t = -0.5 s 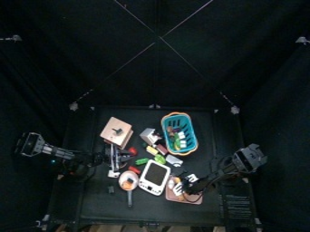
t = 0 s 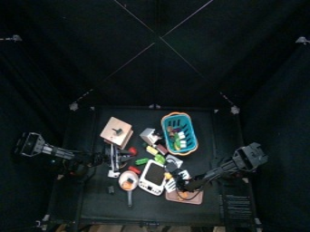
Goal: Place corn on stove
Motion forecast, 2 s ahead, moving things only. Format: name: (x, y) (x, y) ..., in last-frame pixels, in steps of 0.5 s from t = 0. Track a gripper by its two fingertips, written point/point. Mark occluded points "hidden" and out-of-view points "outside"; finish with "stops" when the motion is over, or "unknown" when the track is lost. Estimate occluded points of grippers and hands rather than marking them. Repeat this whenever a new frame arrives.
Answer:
small yellow corn piece: (168, 176) (160, 171) (156, 169) stops
robot's right gripper: (167, 181)/(173, 176) (154, 175)/(161, 171) (153, 173)/(160, 171) (151, 173)/(159, 171) (150, 174)/(159, 171)

